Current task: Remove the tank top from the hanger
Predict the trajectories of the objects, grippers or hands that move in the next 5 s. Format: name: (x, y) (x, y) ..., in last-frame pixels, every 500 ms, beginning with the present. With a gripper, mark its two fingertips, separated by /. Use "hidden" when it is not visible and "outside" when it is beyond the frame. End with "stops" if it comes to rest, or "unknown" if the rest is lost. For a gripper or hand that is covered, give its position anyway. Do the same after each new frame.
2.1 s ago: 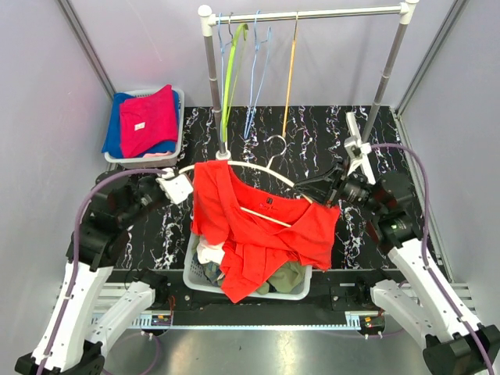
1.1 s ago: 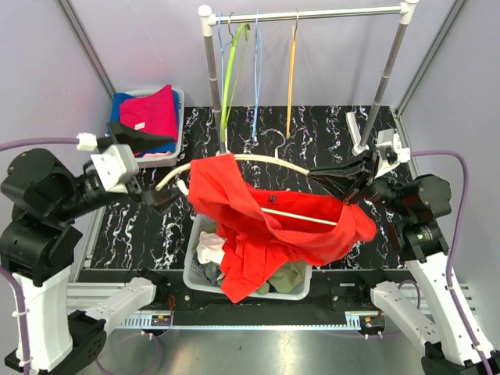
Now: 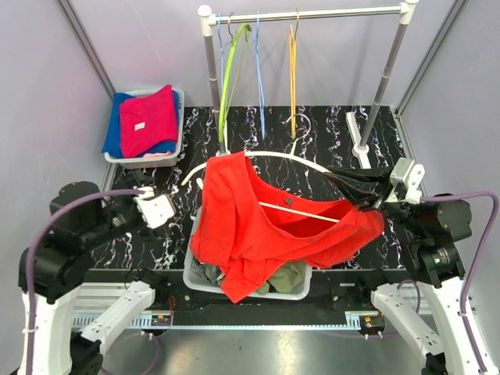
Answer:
red tank top: (270, 227) (270, 226) (270, 225) (270, 225) (269, 224) (269, 223) (262, 220) (250, 215) (246, 216) (241, 216) (241, 218)
cream hanger: (270, 175) (269, 174) (268, 173) (267, 172) (267, 171) (267, 168) (253, 162) (228, 157) (207, 166) (213, 159) (221, 161)
robot's left gripper: (156, 178)/(173, 212) (193, 128)/(208, 171) (238, 121)/(243, 157) (252, 137)/(253, 173) (259, 143)/(259, 163) (258, 150)/(258, 151) (246, 145)/(247, 147) (207, 139)/(207, 142) (175, 151)/(176, 153) (188, 146)/(189, 148) (196, 148)/(197, 150)
robot's right gripper: (325, 167)/(326, 166) (321, 163)/(322, 161) (318, 159)/(319, 158) (317, 160)/(317, 158) (315, 159)/(315, 157) (314, 157)/(315, 155) (310, 169)/(330, 132) (320, 160)/(346, 131) (313, 168)/(330, 139) (303, 190)/(310, 165) (297, 198)/(304, 185)

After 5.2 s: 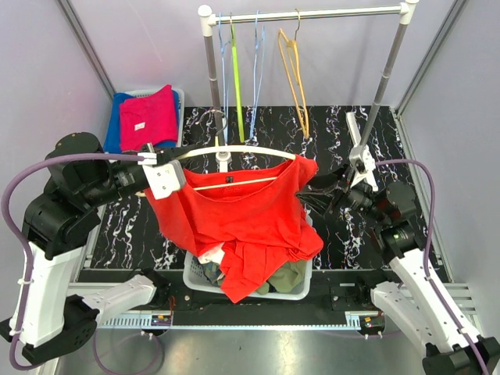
red tank top: (241, 219) (241, 219) (241, 224) (239, 227) (238, 220) (233, 217) (225, 234) (225, 242) stops
cream hanger: (223, 162) (223, 164) (218, 172) (212, 170) (204, 128) (189, 108) (209, 144) (232, 186) (242, 191) (245, 178) (253, 179)
robot's left gripper: (197, 149)/(198, 151) (197, 149)/(198, 151) (189, 158)/(190, 160) (179, 160)/(180, 162) (170, 121)/(172, 123) (134, 105)/(137, 107) (156, 140)/(158, 142) (206, 165)/(207, 167) (223, 179)/(223, 181) (230, 161)/(230, 163) (226, 162)/(227, 164)
robot's right gripper: (296, 193)/(303, 179) (298, 180)/(298, 180) (329, 177)/(329, 177) (315, 188)/(315, 188) (321, 190)/(321, 190) (319, 190)/(322, 180) (323, 206)/(339, 172) (334, 199)/(354, 157) (305, 192)/(305, 159) (306, 206)/(302, 177) (304, 197)/(303, 179)

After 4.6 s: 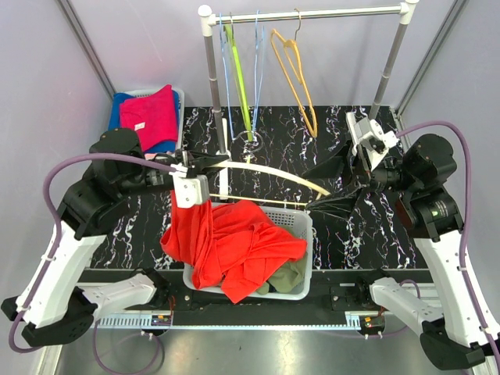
red tank top: (227, 243) (228, 240) (230, 237) (231, 237) (231, 237) (231, 238) (232, 238) (233, 236) (241, 222) (256, 232) (257, 237)
cream hanger: (245, 177) (254, 179) (263, 181) (267, 183) (267, 185) (265, 188) (268, 194) (281, 207) (313, 201) (402, 154) (385, 152)
robot's left gripper: (229, 160)/(229, 162) (227, 162)/(227, 164) (224, 143)/(230, 178) (207, 189)/(209, 196) (215, 182)/(221, 206) (223, 186)/(223, 187) (209, 182)/(209, 182) (188, 164)/(188, 164) (209, 127)/(209, 127) (242, 178)/(242, 178) (235, 220)/(235, 220)
robot's right gripper: (306, 205)/(302, 176) (304, 191)/(303, 183) (319, 196)/(319, 196) (325, 202)/(325, 202) (325, 204)/(325, 204) (325, 210)/(325, 210) (326, 212)/(326, 212) (337, 226)/(337, 226) (376, 248)/(376, 248) (431, 192)/(431, 192) (402, 170)/(402, 170)

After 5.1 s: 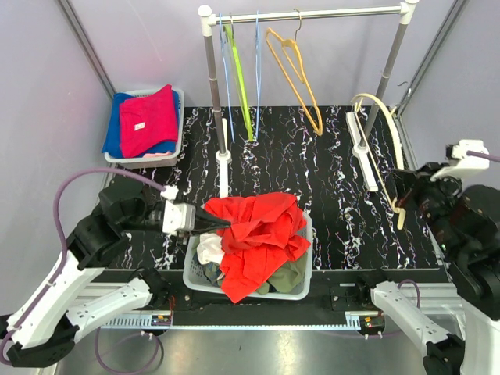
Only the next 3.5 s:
cream hanger: (381, 152) (370, 129) (358, 102) (353, 86) (347, 78) (342, 74) (341, 72) (342, 68)
robot's left gripper: (232, 225)/(232, 225) (222, 246)/(222, 246) (218, 232)/(221, 253) (215, 225)/(220, 239) (212, 213)/(220, 240) (210, 170)/(224, 201) (182, 124)/(210, 146) (136, 125)/(165, 128)
robot's right gripper: (397, 168)/(397, 168) (379, 141)/(379, 141) (366, 113)/(366, 113) (369, 91)/(369, 91) (362, 90)/(362, 90) (357, 83)/(357, 83) (344, 92)/(363, 91) (351, 136)/(381, 142)

